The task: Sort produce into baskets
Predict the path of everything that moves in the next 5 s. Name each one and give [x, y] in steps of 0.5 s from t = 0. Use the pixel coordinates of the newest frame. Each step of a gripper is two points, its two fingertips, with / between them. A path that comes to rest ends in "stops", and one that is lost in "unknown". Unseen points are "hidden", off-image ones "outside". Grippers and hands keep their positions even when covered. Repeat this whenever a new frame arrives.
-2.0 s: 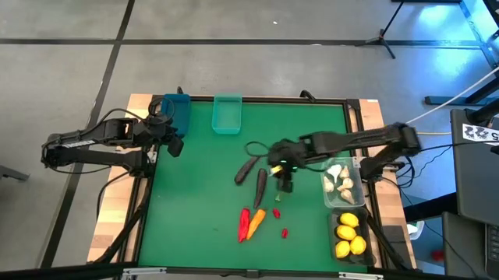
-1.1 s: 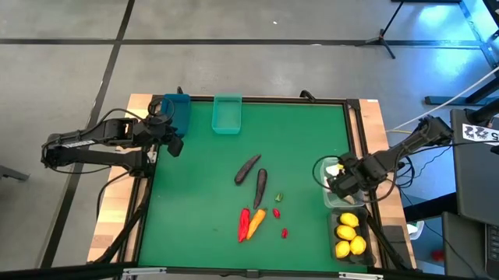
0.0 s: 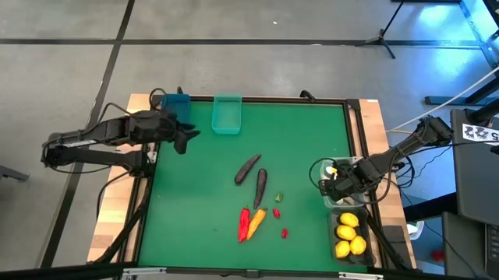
tapered purple eggplant: [246, 169] [246, 169] [246, 169] [247, 169] [248, 169] [250, 171] [249, 166] [227, 132] [185, 103] [172, 107] [172, 112]
robot's left gripper: [195, 127]/[200, 133] [221, 141]/[224, 150] [235, 152]/[240, 165] [240, 163]/[246, 176] [240, 168]/[247, 180] [242, 169]/[248, 177] [242, 170]/[246, 176] [220, 134]/[226, 139] [178, 109]/[186, 111] [167, 119]/[175, 120] [174, 118]/[182, 120]
robot's right gripper: [329, 192]/[343, 190] [327, 190]/[342, 189] [326, 189]/[340, 188] [325, 188]/[339, 187] [324, 188]/[338, 187] [322, 187]/[335, 186] [320, 185]/[334, 184] stops

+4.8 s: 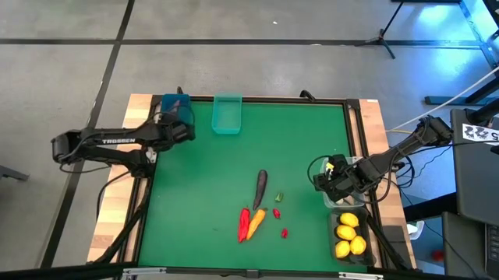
tapered purple eggplant: [172, 112] [173, 111] [176, 113] [178, 114] [181, 116] stops
robot's left gripper: [170, 120]/[178, 121] [172, 117]/[179, 119] [176, 116]/[184, 118] [178, 115]/[185, 118] [173, 117]/[186, 122] [189, 110]/[200, 115] [216, 135]/[218, 147] [215, 147]/[213, 161] [212, 151]/[211, 164] stops
robot's right gripper: [318, 182]/[332, 180] [318, 183]/[331, 182] [318, 183]/[331, 181] [317, 183]/[330, 181] [317, 183]/[330, 181] [317, 183]/[330, 180] [314, 180]/[327, 178] [268, 185]/[273, 173] [262, 192]/[257, 178] [266, 192]/[257, 181] [266, 187]/[259, 179]

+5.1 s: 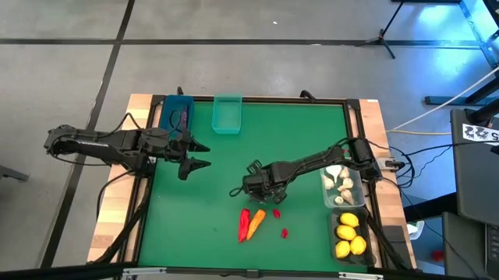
long purple eggplant: [257, 191] [234, 184] [217, 159] [207, 142] [204, 134] [203, 134] [203, 134] [203, 133] [185, 117] [171, 112] [172, 114]
robot's left gripper: [210, 151]/[211, 164] [208, 145]/[210, 157] [196, 130]/[196, 144] [197, 129]/[196, 145] [206, 126]/[207, 143] [209, 128]/[210, 139] [210, 130]/[210, 137] [208, 129]/[209, 136] [195, 114]/[199, 120] [170, 98]/[176, 100] [171, 102]/[176, 103]
robot's right gripper: [265, 186]/[260, 180] [243, 185]/[241, 177] [220, 164]/[221, 155] [208, 143]/[210, 135] [206, 141]/[209, 132] [206, 141]/[209, 132] [207, 141]/[209, 133] [206, 143]/[209, 131] [207, 145]/[211, 132] [211, 168]/[212, 156] [235, 204]/[236, 191]

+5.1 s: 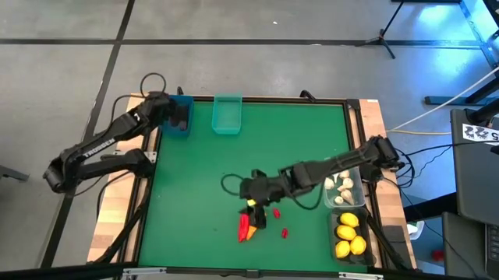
orange pepper: [256, 222] [256, 222] [256, 222] [256, 222] [256, 222] [256, 222] hidden hidden hidden [241, 208] [227, 176]
robot's left gripper: [171, 103]/[177, 103] [172, 102]/[177, 102] [169, 104]/[178, 104] [187, 109]/[195, 111] [215, 157]/[212, 167] [218, 178]/[213, 189] [218, 177]/[213, 188] [217, 177]/[213, 188] [218, 176]/[214, 187] [217, 167]/[214, 179] [211, 152]/[206, 167]
robot's right gripper: [239, 210]/[240, 197] [247, 221]/[251, 208] [247, 221]/[251, 208] [250, 212]/[254, 198] [270, 217]/[274, 203] [262, 235]/[262, 220] [260, 228]/[257, 216] [262, 228]/[258, 216] [257, 225]/[256, 220] [248, 202]/[248, 195] [224, 167]/[227, 158]

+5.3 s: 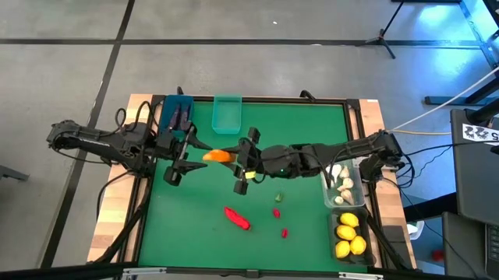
orange pepper: [219, 156] [215, 154] [213, 156] [214, 148] [216, 140] [217, 131] [220, 122] [222, 113] [224, 106] [226, 108] [227, 109]
robot's left gripper: [212, 150]/[207, 165] [216, 146]/[212, 162] [220, 150]/[217, 162] [220, 150]/[218, 159] [219, 143]/[218, 151] [220, 120]/[222, 127] [216, 98]/[220, 100] [225, 92]/[229, 94] [224, 102]/[229, 103] [221, 103]/[230, 105] [226, 99]/[234, 105]
robot's right gripper: [218, 160]/[221, 151] [214, 157]/[217, 148] [212, 159]/[215, 150] [214, 159]/[217, 150] [216, 160]/[220, 149] [227, 161]/[235, 144] [252, 190]/[261, 174] [274, 213]/[286, 199] stops

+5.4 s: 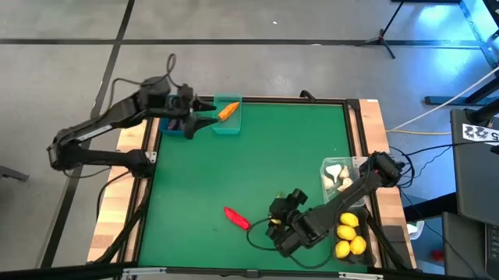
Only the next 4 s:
small red pepper: hidden [277, 212] [277, 212] [274, 214] [262, 209] [234, 158] [230, 123] [232, 124] [234, 125]
robot's left gripper: [216, 109]/[218, 120] [207, 112]/[208, 124] [207, 113]/[208, 125] [206, 114]/[208, 125] [206, 115]/[207, 127] [203, 114]/[205, 126] [200, 113]/[201, 126] stops
robot's right gripper: [269, 215]/[279, 201] [273, 215]/[283, 205] [274, 216]/[283, 207] [276, 215]/[277, 214] [263, 211]/[264, 209] [232, 160]/[233, 158] [229, 120]/[231, 119] [228, 110]/[230, 109] [224, 115]/[231, 111]

